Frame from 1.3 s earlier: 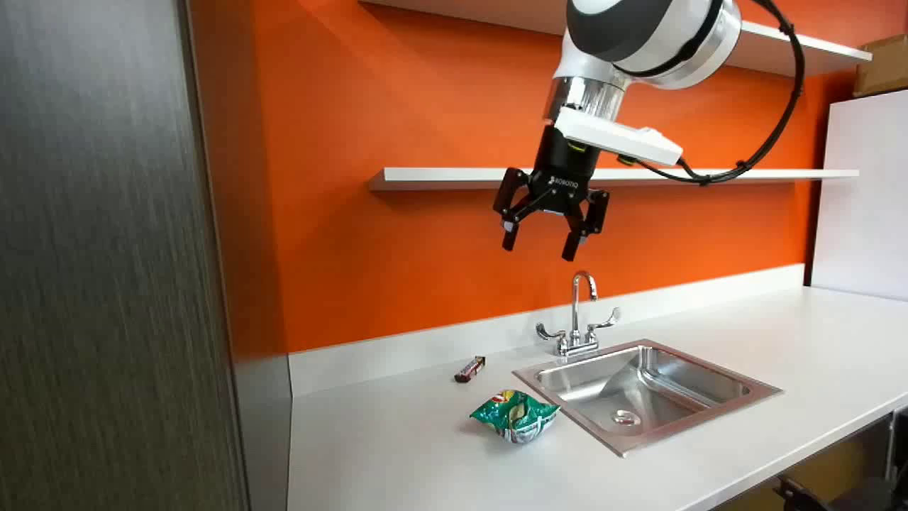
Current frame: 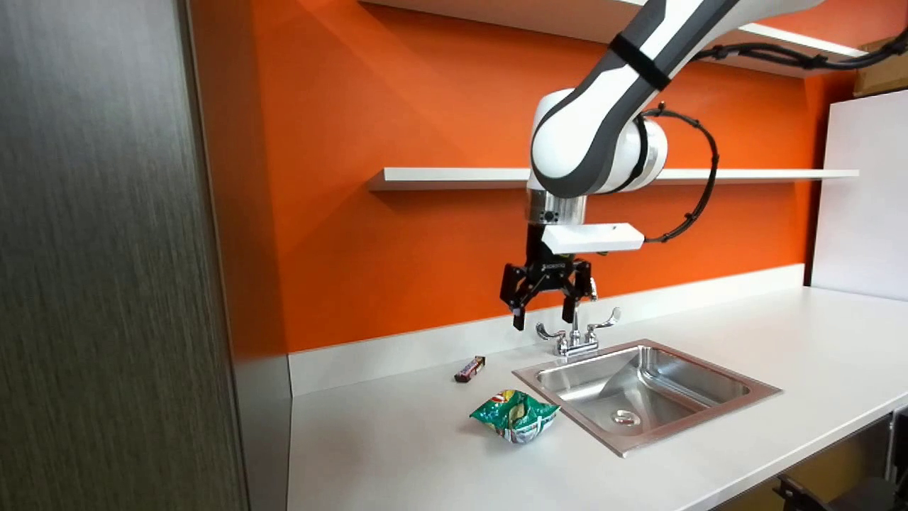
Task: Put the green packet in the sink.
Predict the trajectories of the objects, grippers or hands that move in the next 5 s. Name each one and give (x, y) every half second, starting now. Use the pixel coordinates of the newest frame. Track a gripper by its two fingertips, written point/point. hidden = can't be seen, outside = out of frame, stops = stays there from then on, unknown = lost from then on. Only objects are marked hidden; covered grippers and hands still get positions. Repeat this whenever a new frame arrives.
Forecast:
green snack packet: (516, 416) (516, 416) (516, 416) (516, 416) (516, 416) (517, 416) (523, 413) (521, 407) (508, 379) (509, 355) (541, 341)
gripper: (564, 320)/(521, 328) (560, 349)/(523, 361) (551, 369)/(515, 382) (544, 387)/(509, 401) (539, 395)/(505, 409) (534, 397)/(507, 408) (524, 401)/(517, 403) (519, 396)/(519, 396) (507, 370)/(506, 370) (508, 348)/(508, 348) (542, 333)/(541, 333)

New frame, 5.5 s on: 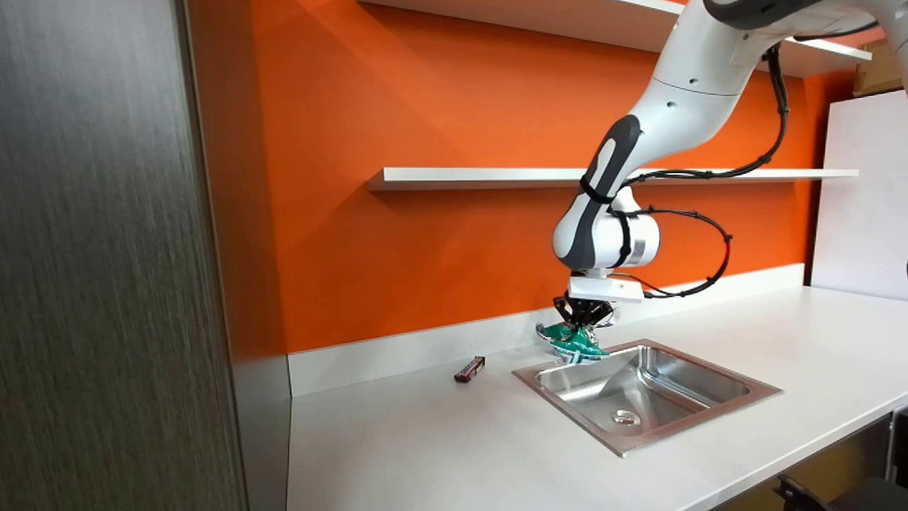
green snack packet: (573, 343) (610, 362) (633, 382) (634, 396) (635, 410) (636, 423) stops
gripper: (576, 337)/(576, 337) (612, 355)/(611, 355) (632, 373)/(631, 373) (640, 398)/(639, 398) (641, 414)/(641, 414) (646, 418)/(638, 418) (653, 410)/(621, 407) (642, 392)/(601, 391) (637, 391)/(594, 392) (647, 373)/(602, 380) (641, 348)/(595, 357)

